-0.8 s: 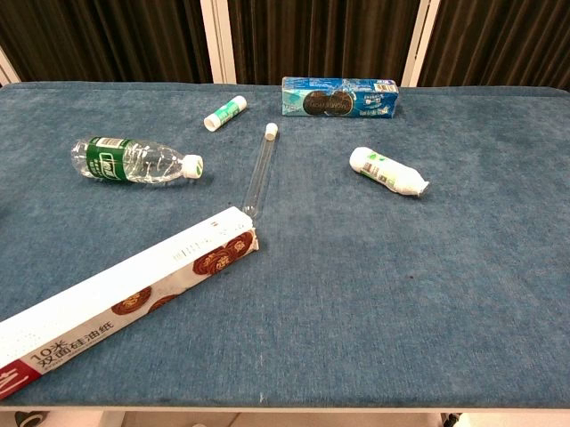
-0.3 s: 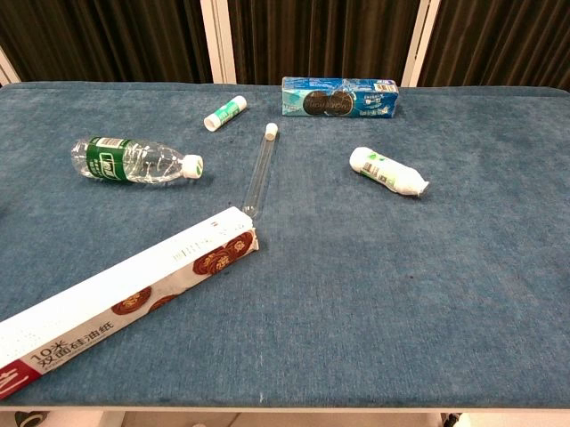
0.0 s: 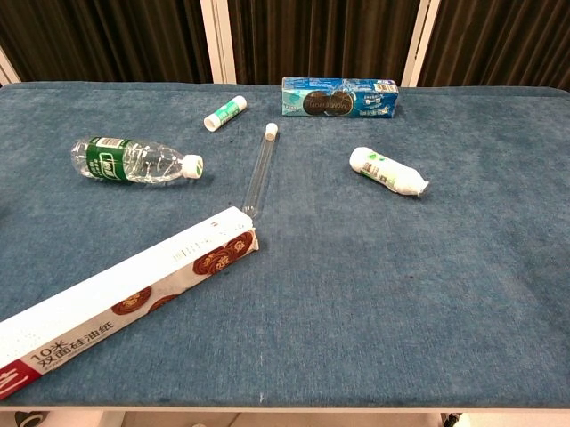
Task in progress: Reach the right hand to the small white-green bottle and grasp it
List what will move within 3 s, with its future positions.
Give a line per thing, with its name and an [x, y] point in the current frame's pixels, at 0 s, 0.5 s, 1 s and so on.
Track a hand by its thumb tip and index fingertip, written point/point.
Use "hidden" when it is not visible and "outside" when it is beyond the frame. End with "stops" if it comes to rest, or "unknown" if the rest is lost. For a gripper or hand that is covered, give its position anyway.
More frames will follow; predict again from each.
small white-green bottle: [387, 172] [387, 172] [387, 172] [387, 172] [384, 174] [380, 173] [379, 164]
right hand: outside [425, 212]/[408, 149] [421, 205]/[411, 147] [392, 197]/[388, 148] [371, 193]/[372, 154] [364, 185]/[370, 153] [362, 176]/[370, 143]

